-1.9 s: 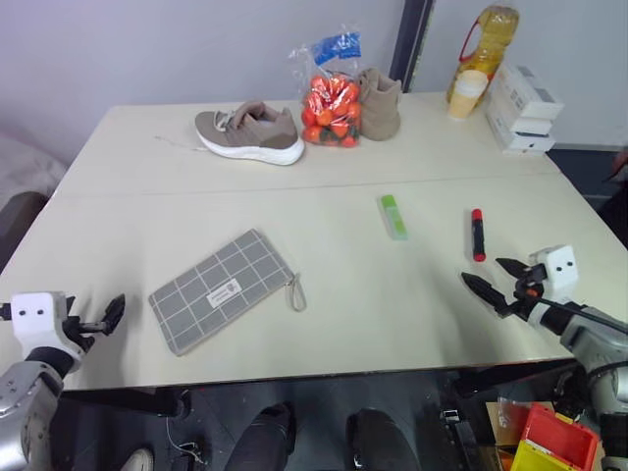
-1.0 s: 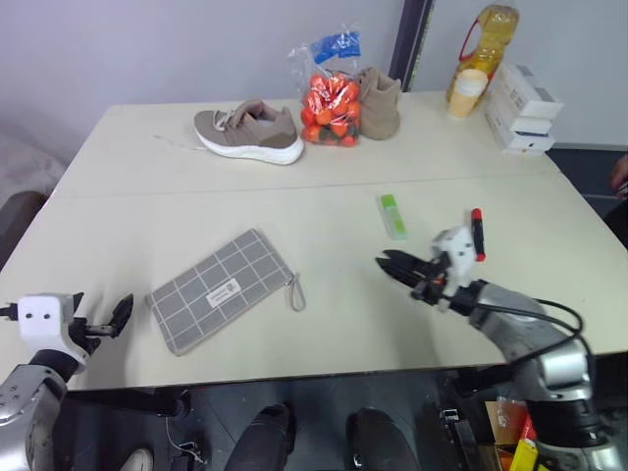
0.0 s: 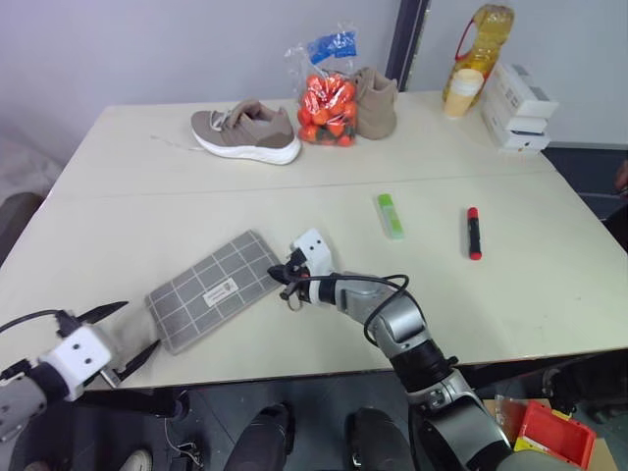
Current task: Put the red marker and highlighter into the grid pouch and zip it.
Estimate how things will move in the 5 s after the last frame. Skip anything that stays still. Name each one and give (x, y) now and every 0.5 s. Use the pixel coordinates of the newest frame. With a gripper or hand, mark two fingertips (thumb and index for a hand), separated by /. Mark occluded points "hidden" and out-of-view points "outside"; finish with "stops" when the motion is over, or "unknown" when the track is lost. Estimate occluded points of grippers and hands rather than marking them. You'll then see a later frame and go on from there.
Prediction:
gray grid pouch: (222, 291) (222, 291) (223, 284) (251, 239) (272, 229) (276, 230) (293, 225) (289, 215) (284, 213) stops
green highlighter: (392, 217) (392, 217) (392, 217) hidden hidden (392, 217) (392, 217) hidden hidden (363, 208) (354, 215)
left gripper: (129, 301)/(161, 339) (184, 283)/(198, 334) (214, 299)/(214, 318) (238, 255)/(241, 261) (258, 244)/(262, 250) (262, 246)/(266, 252) (280, 240)/(282, 247) (274, 229)/(278, 235) (269, 226)/(274, 231) stops
right gripper: (267, 271)/(270, 268) (269, 272)/(271, 269) (273, 267)/(276, 264) (306, 235)/(331, 221) (315, 227)/(341, 214) (316, 223)/(323, 220) (291, 245)/(295, 242) (318, 243)/(336, 219) (340, 234)/(358, 211) (358, 226)/(371, 210) (355, 229)/(366, 216)

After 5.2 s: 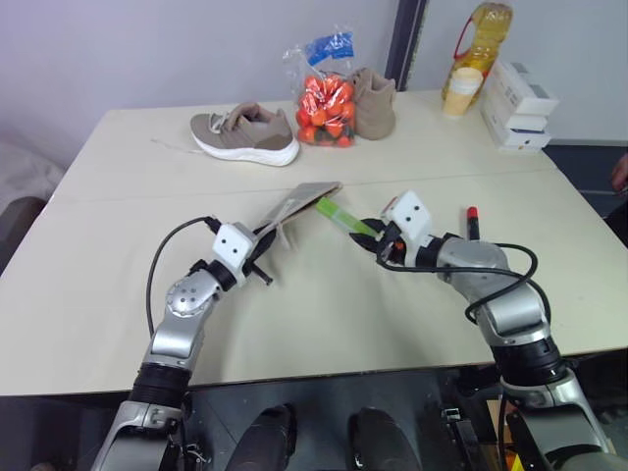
gray grid pouch: (289, 210) (291, 213) (302, 231) (312, 249) (321, 234) (318, 218) (314, 217) (310, 215) (322, 223) (330, 231) (340, 223)
green highlighter: (347, 220) (341, 221) (346, 241) (334, 258) (338, 232) (333, 213) (331, 212) (331, 209) (343, 217) (352, 227) (358, 225)
red and black marker: (477, 235) (477, 235) (477, 235) (477, 235) (477, 235) (472, 233) (437, 227) (377, 229) (365, 235) (351, 239) (339, 234)
left gripper: (272, 224)/(277, 230) (275, 227)/(279, 233) (286, 242)/(289, 250) (306, 264)/(304, 273) (304, 247)/(307, 253) (300, 232)/(306, 236) (296, 230)/(302, 235) (288, 225)/(294, 230) (299, 232)/(304, 238) (308, 240)/(314, 246) (319, 233)/(323, 239)
right gripper: (348, 234)/(359, 220) (343, 235)/(354, 221) (348, 252)/(356, 236) (335, 278)/(351, 241) (391, 254)/(410, 221) (452, 244)/(470, 229) (438, 241)/(445, 231) (387, 243)/(394, 230) (378, 247)/(384, 235) (371, 252)/(376, 229) (357, 251)/(368, 210)
human hand: (613, 182)/(616, 191) (611, 184)/(615, 195) (613, 186)/(616, 197) (612, 188)/(616, 198) (612, 186)/(615, 196) (608, 185)/(613, 195) (609, 186)/(613, 196) (613, 187)/(617, 197) (612, 187)/(615, 197) (614, 188)/(617, 197) (622, 191)/(625, 199)

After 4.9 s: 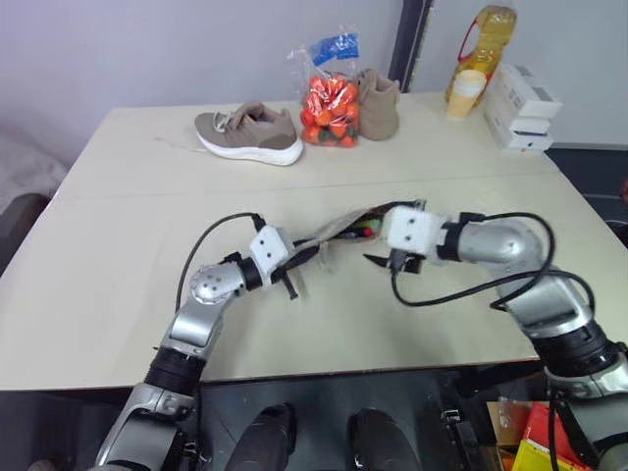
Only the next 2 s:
gray grid pouch: (336, 229) (357, 202) (358, 197) (344, 214) (350, 234)
left gripper: (315, 239)/(320, 246) (333, 206)/(338, 212) (334, 202)/(339, 208) (320, 209)/(326, 213) (274, 219)/(302, 246)
right gripper: (362, 254)/(370, 210) (336, 236)/(362, 209) (335, 221)/(339, 218) (428, 183)/(426, 177) (394, 269)/(420, 236)
human hand: (622, 191)/(625, 199) outside outside (592, 191)/(588, 203) (583, 184)/(578, 194)

